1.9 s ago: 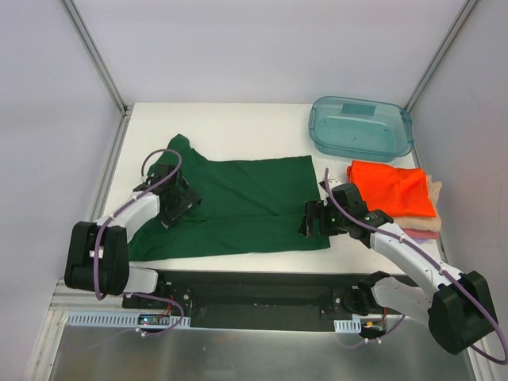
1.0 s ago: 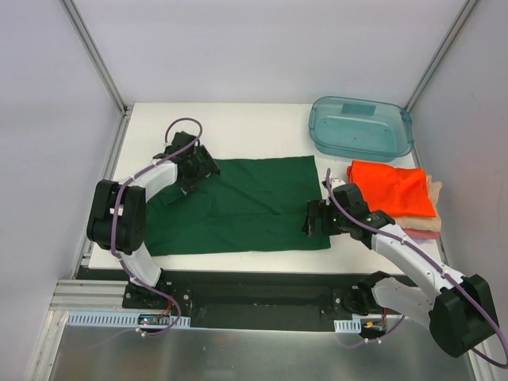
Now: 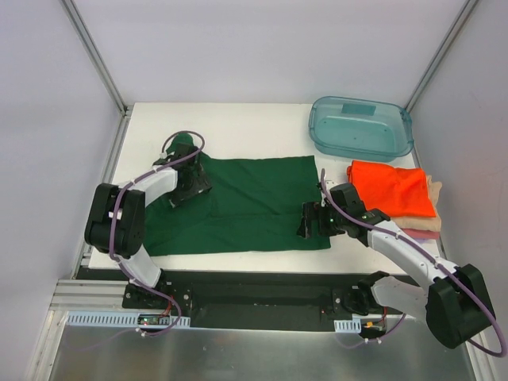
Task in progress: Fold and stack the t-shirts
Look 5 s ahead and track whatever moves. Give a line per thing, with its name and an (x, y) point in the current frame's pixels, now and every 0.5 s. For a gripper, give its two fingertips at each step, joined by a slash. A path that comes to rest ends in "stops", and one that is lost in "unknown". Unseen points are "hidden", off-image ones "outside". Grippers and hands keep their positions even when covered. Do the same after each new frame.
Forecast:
robot's left gripper: (182, 203)/(205, 191) (166, 173)/(188, 159) (163, 133)/(187, 124) (168, 136)/(185, 134) (182, 137)/(183, 136) (180, 141)/(180, 141) (180, 147)/(180, 147) (177, 164)/(178, 164) stops
robot's right gripper: (298, 232)/(320, 229) (299, 233)/(321, 230) (306, 217)/(331, 216) (304, 208)/(329, 208) (304, 204)/(329, 204) (300, 177)/(326, 178) (296, 154)/(320, 158) (296, 149)/(317, 154) (296, 155)/(314, 160) (302, 158)/(317, 163) (304, 155)/(315, 160)

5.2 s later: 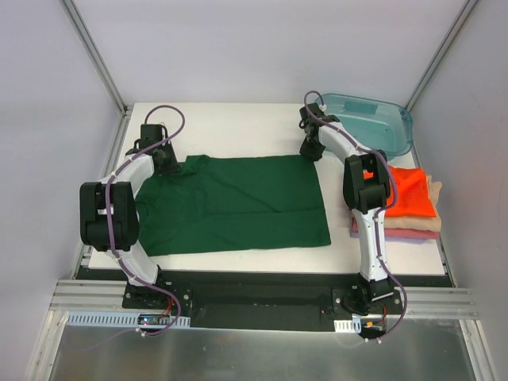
dark green t-shirt: (228, 204) (228, 204) (228, 209) (229, 214) (229, 216) (229, 218) (229, 218) (229, 218) (237, 220) stops
robot's left gripper: (177, 169)/(178, 168) (175, 167)/(176, 167) (169, 184)/(170, 184) (158, 197)/(158, 197) (150, 202)/(150, 201) (152, 219)/(152, 218) (136, 239)/(149, 211) (174, 209)/(195, 192) (184, 233)/(208, 219) (191, 235)/(215, 225) (189, 223)/(214, 212)
robot's right gripper: (308, 158)/(313, 160) (309, 161)/(309, 161) (305, 172)/(305, 172) (313, 174)/(313, 174) (315, 174)/(315, 174) (317, 184)/(317, 184) (323, 183)/(350, 185) (273, 197)/(295, 193) (293, 204)/(317, 204) (305, 199)/(330, 200) (325, 206)/(351, 210)

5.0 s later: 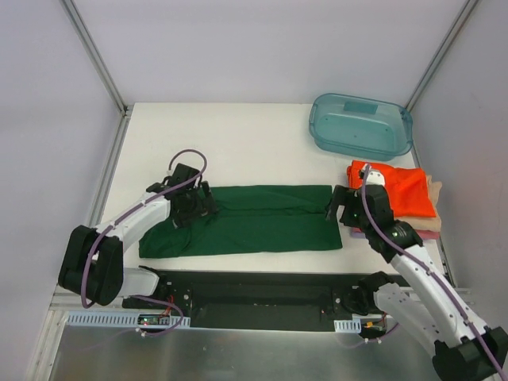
dark green t-shirt: (239, 221) (239, 221) (239, 221) (240, 210) (245, 191) (255, 189) stops
robot's left gripper: (191, 223)/(216, 213) (223, 234)/(245, 235) (199, 219)/(224, 212) (182, 214)/(202, 197) (199, 154)/(211, 134) (256, 124)/(265, 107) (249, 101)/(263, 88) (219, 163)/(240, 160) (212, 243)/(232, 236) (223, 260)/(233, 256) (227, 261)/(228, 261)
robot's right gripper: (327, 207)/(353, 211) (336, 209)/(363, 215) (331, 213)/(357, 218) (300, 201)/(325, 200) (281, 224)/(305, 220) (261, 247)/(284, 237) (274, 244)/(298, 235) (289, 244)/(314, 238) (293, 249)/(318, 248) (289, 247)/(314, 249) (288, 253)/(309, 256)

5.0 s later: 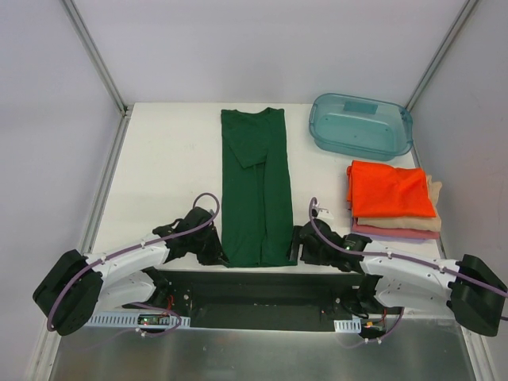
dark green t-shirt: (256, 190) (256, 190) (256, 188) (255, 178) (254, 167) stops
robot's left gripper: (228, 261)/(228, 261) (227, 262)/(227, 261) (227, 264)/(228, 263) (232, 213)/(233, 212) (229, 178)/(230, 177) (231, 169)/(231, 169) (228, 170)/(231, 168) (213, 174)/(235, 164) (211, 206)/(228, 197) (224, 206)/(225, 206) (224, 207)/(225, 206)
robot's right gripper: (287, 254)/(308, 257) (290, 261)/(291, 262) (285, 264)/(285, 264) (283, 213)/(283, 213) (279, 176)/(279, 176) (281, 168)/(281, 168) (281, 166)/(282, 167) (273, 163)/(295, 169) (279, 201)/(301, 207) (280, 202)/(297, 209) (287, 209)/(289, 210)

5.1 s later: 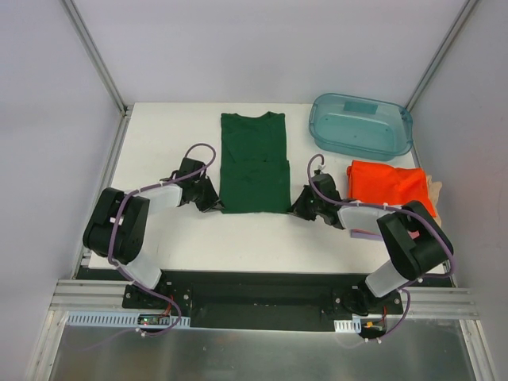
dark green t-shirt: (254, 164) (251, 184) (249, 212) (249, 212) (249, 208) (249, 202) stops
robot's left gripper: (224, 207)/(225, 207) (216, 219)/(217, 219) (205, 228)/(205, 227) (201, 210)/(201, 210) (208, 182)/(208, 182) (209, 173)/(210, 172) (213, 176)/(214, 176) (200, 178)/(224, 167) (202, 196)/(225, 186) (190, 212)/(213, 201) (186, 214)/(210, 202)
robot's right gripper: (288, 211)/(288, 211) (284, 221)/(284, 221) (288, 251)/(288, 251) (294, 223)/(294, 223) (299, 190)/(299, 190) (295, 176)/(295, 176) (293, 178)/(293, 178) (286, 170)/(308, 176) (277, 190)/(300, 194) (267, 199)/(289, 205) (265, 202)/(277, 204)

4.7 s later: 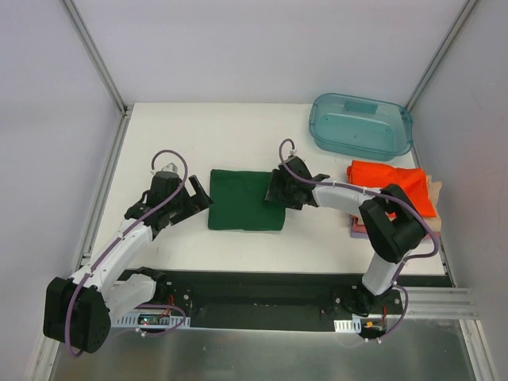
dark green t-shirt: (248, 201) (263, 200) (288, 200) (325, 195) (351, 179) (366, 169) (382, 182) (383, 185) (384, 188) (388, 192) (390, 193)
robot's left gripper: (189, 213)/(212, 201) (185, 213)/(208, 201) (179, 214)/(202, 201) (177, 214)/(201, 201) stops
robot's right gripper: (265, 199)/(284, 205) (271, 203)/(271, 203) (308, 188)/(309, 188) (346, 178)/(346, 178) (365, 165)/(366, 165) (382, 156)/(382, 156) (410, 169)/(411, 169) (411, 180)/(441, 186) (402, 164)/(431, 178) (394, 189)/(417, 205) (394, 175)/(416, 193)

